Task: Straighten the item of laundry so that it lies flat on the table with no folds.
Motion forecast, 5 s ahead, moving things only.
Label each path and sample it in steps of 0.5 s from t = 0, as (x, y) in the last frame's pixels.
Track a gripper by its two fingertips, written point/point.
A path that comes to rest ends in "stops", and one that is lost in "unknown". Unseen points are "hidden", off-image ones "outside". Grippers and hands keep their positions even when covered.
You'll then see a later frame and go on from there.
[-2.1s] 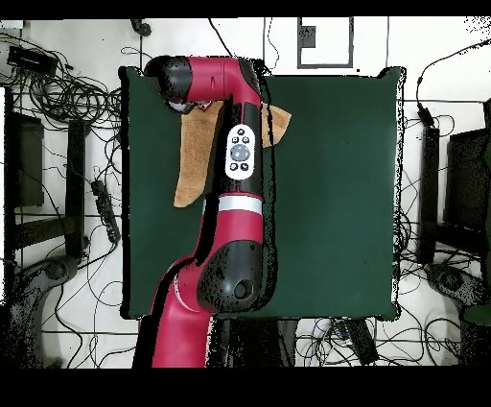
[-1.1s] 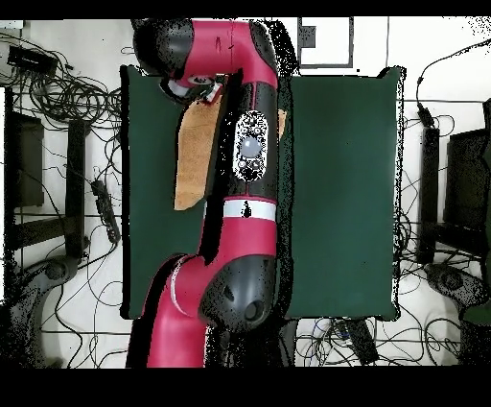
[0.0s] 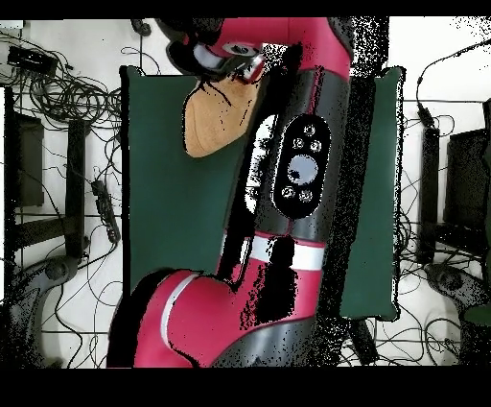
tan towel: (234, 116) (253, 122) (269, 134) (276, 147) stops
gripper: (246, 73)/(246, 73) (283, 103)/(283, 103) (305, 117)/(305, 117) (296, 108)/(312, 120) (297, 109)/(313, 120) (293, 107)/(310, 117) (289, 116)/(303, 123) (285, 115)/(299, 120) (288, 109)/(294, 111) (291, 108)/(291, 108) (291, 108)/(291, 108)

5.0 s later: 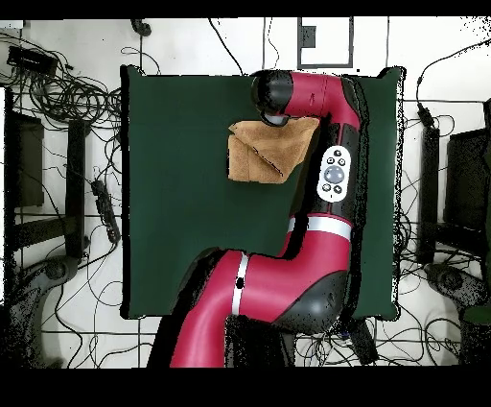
gripper: (291, 108)/(291, 108) (290, 107)/(294, 108) (282, 100)/(290, 102) (273, 87)/(287, 93) (259, 96)/(273, 103) (251, 111)/(265, 117) (248, 112)/(262, 118) (242, 115)/(256, 120) (236, 121)/(250, 126) (241, 123)/(246, 125) (243, 123)/(243, 123)

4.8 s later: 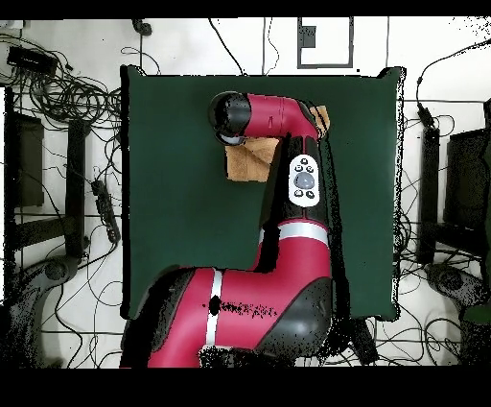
gripper: (243, 123)/(243, 123) (242, 123)/(242, 123) (239, 124)/(239, 124) (241, 108)/(241, 108) (234, 91)/(250, 97) (234, 92)/(250, 98) (233, 103)/(249, 109) (232, 109)/(247, 114) (228, 121)/(242, 125) (224, 127)/(238, 131) (224, 128)/(239, 132)

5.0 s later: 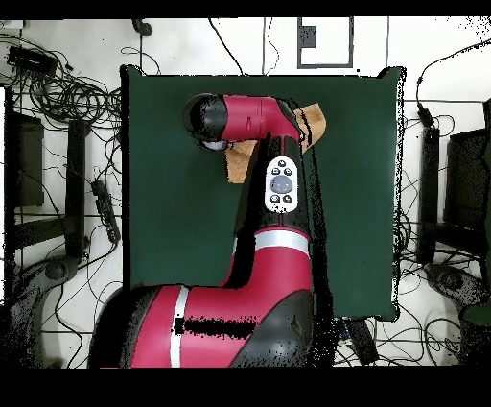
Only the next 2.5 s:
gripper: (225, 128)/(239, 132) (223, 131)/(238, 136) (232, 125)/(248, 131) (242, 135)/(258, 141) (252, 146)/(266, 152) (263, 155)/(277, 160)

